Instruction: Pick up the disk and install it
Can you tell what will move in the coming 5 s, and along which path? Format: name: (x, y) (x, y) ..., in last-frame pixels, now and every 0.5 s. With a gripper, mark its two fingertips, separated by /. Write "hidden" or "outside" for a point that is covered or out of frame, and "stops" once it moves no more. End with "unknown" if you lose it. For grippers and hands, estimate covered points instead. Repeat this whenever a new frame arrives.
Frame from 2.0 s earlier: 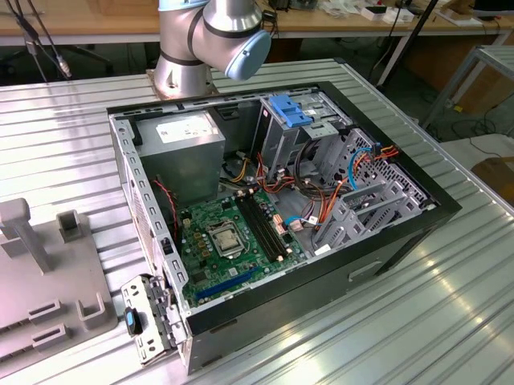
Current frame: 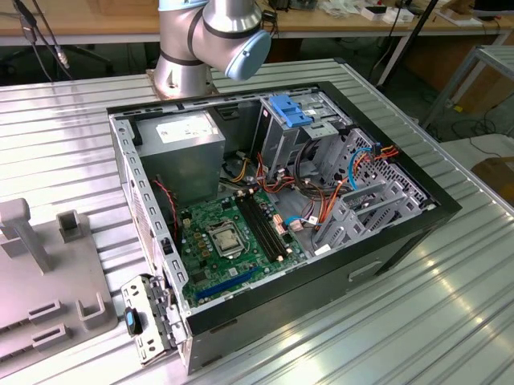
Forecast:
hard disk in blue caddy: hidden hidden hidden hidden hidden (2, 95) (3, 85) (5, 74) (7, 67) (9, 62) (10, 58)

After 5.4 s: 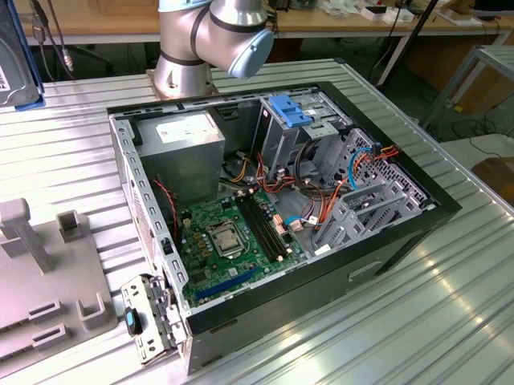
hard disk in blue caddy: (11, 55) (13, 53) (15, 51) (17, 50) (18, 49) (20, 48) (21, 47) (24, 46) (26, 46) stops

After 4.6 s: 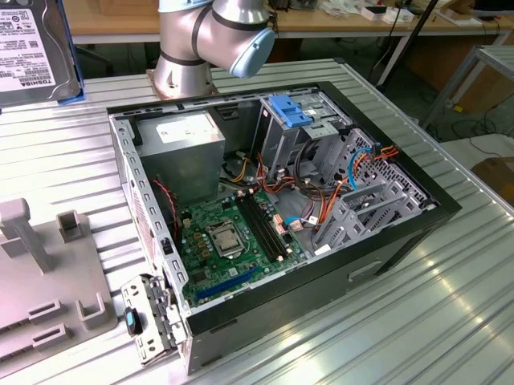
hard disk in blue caddy: (28, 45) (30, 45) (31, 44) (33, 44) (35, 44) (37, 44) (40, 43) (44, 43) (62, 41) (83, 40) (100, 39)

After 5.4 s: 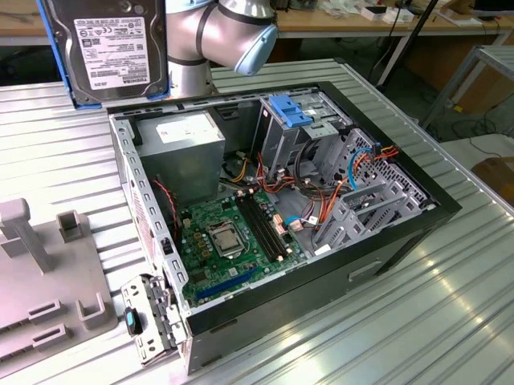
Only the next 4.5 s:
hard disk in blue caddy: (109, 40) (138, 40) (166, 40) (194, 39) (213, 44) (227, 47) (238, 51) (247, 56) (258, 61) (264, 63)
gripper: outside outside outside/(157, 1) outside/(185, 3) outside/(199, 10) (198, 3)/(207, 16) (222, 8)/(232, 20) (229, 17)/(239, 30) (240, 23)/(251, 36) (256, 27)/(267, 40)

